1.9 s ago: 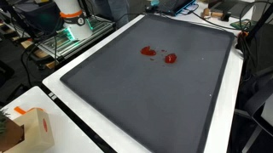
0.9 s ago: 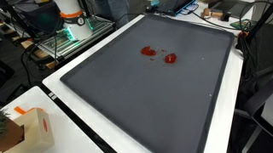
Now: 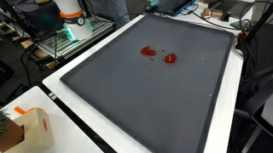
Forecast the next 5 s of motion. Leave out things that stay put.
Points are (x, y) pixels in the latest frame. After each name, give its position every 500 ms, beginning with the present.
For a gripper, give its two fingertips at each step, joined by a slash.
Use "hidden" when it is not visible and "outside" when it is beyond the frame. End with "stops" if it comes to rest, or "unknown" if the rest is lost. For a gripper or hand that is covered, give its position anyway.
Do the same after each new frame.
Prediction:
thin wooden stick: hidden hidden hidden hidden hidden hidden (151, 22) (150, 27) (149, 36) (148, 44) (149, 43)
gripper: outside outside outside outside outside (133, 0)/outside (143, 17)/(144, 15) (148, 31)/(149, 28) (146, 41)/(147, 39) (146, 45)/(146, 43) (147, 45)/(148, 42)

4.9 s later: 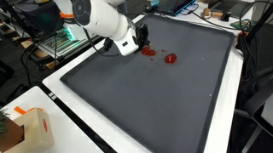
thin wooden stick: (149, 44) (151, 40) (153, 34) (155, 27) (153, 24) (150, 22) (148, 21) (147, 22) (143, 25) (138, 29) (139, 34)
gripper: (147, 45)/(147, 43) (149, 41)/(150, 39) (155, 34)/(156, 32) (155, 25)/(157, 23) (150, 21)/(152, 20) (148, 19)/(150, 18) (147, 16)/(148, 15) (146, 16)/(148, 15) (143, 20)/(145, 21) (138, 24)/(140, 25) (141, 29)/(143, 30)

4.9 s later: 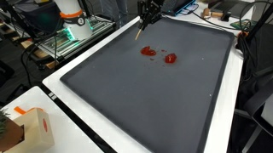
thin wooden stick: (139, 34) (142, 38) (144, 44) (144, 47) (146, 48) (149, 49) (153, 46) (156, 39) (157, 31) (156, 26) (154, 23)
gripper: (140, 29)/(142, 30) (145, 34)/(147, 35) (146, 39)/(148, 40) (146, 43)/(148, 44) (148, 44)/(149, 45) (151, 45)/(152, 46) (154, 42)/(156, 43) (157, 37)/(159, 36) (157, 27)/(159, 26) (155, 21)/(157, 20) (153, 19)/(155, 18)

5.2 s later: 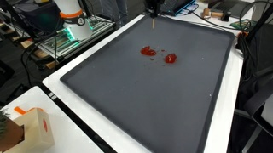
thin wooden stick: (154, 23) (154, 23) (156, 24) (161, 29) (169, 39) (170, 45) (170, 50) (170, 54) (169, 58) (170, 58) (173, 56)
gripper: (153, 18)/(154, 17) (153, 18)/(155, 17) (153, 18)/(155, 17) (161, 25)/(162, 24) (168, 35)/(170, 34) (170, 42)/(171, 41) (169, 48)/(170, 47) (170, 52)/(171, 51) (169, 56)/(171, 54) (170, 56)/(171, 55) (173, 54)/(174, 52)

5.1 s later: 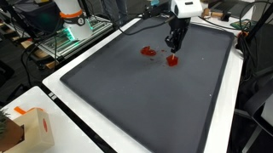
thin wooden stick: (174, 55) (174, 45) (170, 37) (164, 29) (159, 24) (156, 23) (157, 23) (160, 23) (168, 29) (179, 38) (178, 48)
gripper: (173, 53)/(175, 51) (175, 42)/(176, 41) (168, 29)/(170, 28) (163, 22)/(164, 21) (158, 20)/(160, 19) (156, 19)/(157, 18) (156, 18)/(157, 17) (157, 18)/(159, 17) (169, 27)/(170, 25) (178, 37)/(179, 35) (181, 43)/(182, 40)

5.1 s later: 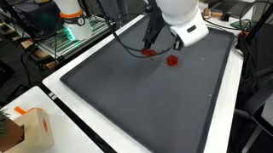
thin wooden stick: (177, 50) (175, 54) (174, 58) (173, 60) (172, 61) (172, 61) (174, 55) (179, 45) (183, 38) (182, 40) (178, 42)
gripper: (181, 44)/(182, 42) (179, 47)/(180, 45) (178, 46)/(179, 44) (178, 47)/(178, 44) (178, 48)/(179, 46) (179, 48)/(180, 46) (183, 43)/(184, 41) (188, 37)/(189, 35) (186, 36)/(187, 34) (181, 39)/(182, 37) (178, 40)/(179, 38)

